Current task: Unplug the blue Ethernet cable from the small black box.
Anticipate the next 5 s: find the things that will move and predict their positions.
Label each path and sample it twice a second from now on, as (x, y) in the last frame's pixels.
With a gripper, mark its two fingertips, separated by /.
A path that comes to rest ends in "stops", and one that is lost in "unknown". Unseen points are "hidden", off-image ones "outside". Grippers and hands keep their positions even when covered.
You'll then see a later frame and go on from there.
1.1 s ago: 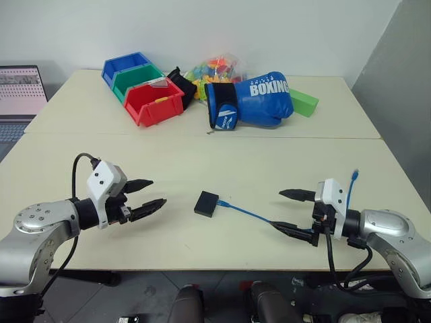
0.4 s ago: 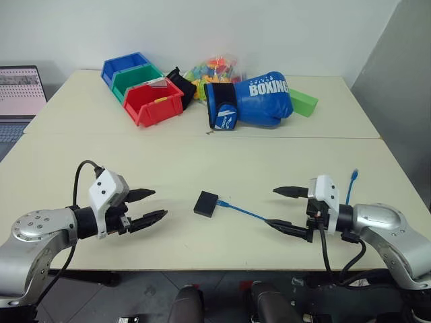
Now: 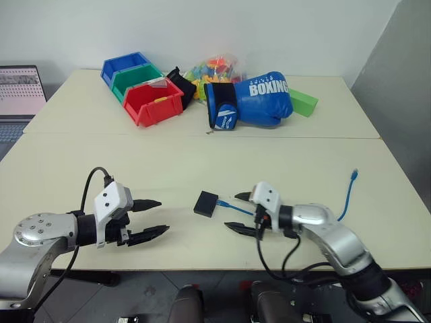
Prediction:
small black box: (206, 204) (207, 203) (211, 201) (202, 197) (194, 198) (193, 193) (195, 197) (203, 201) (205, 203) (204, 207) (199, 208)
blue Ethernet cable: (296, 215) (297, 215) (298, 215) (294, 203) (289, 199) (289, 197) (291, 200) (294, 205) (295, 207) (296, 210) (299, 209)
left gripper: (162, 204)/(170, 227) (166, 207)/(172, 232) (169, 205)/(176, 225) (185, 191)/(192, 202) (197, 191)/(201, 200) (198, 191)/(200, 196) (199, 195)/(201, 200) (207, 199)/(207, 206) (209, 201)/(209, 209) (209, 204)/(208, 212) (204, 206)/(203, 213)
right gripper: (234, 196)/(224, 223) (228, 194)/(219, 213) (227, 197)/(226, 202) (217, 185)/(218, 191) (210, 184)/(211, 190) (210, 179)/(212, 188) (215, 184)/(220, 208) (223, 186)/(220, 209) (219, 192)/(215, 210) (222, 199)/(221, 209) (232, 194)/(231, 199)

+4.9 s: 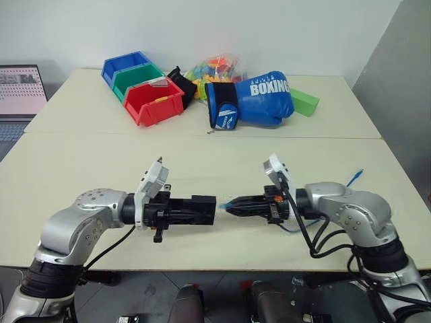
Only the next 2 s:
small black box: (203, 210) (182, 203) (174, 183) (166, 164) (162, 153)
blue Ethernet cable: (296, 213) (308, 194) (312, 193) (317, 193) (319, 192)
left gripper: (208, 207)/(207, 215) (187, 201)/(187, 207) (177, 182)/(180, 188) (168, 163)/(173, 168) (160, 152)/(174, 157)
right gripper: (226, 205)/(225, 210) (257, 154)/(256, 157) (244, 154)/(239, 166) (231, 154)/(221, 175) (225, 153)/(211, 180)

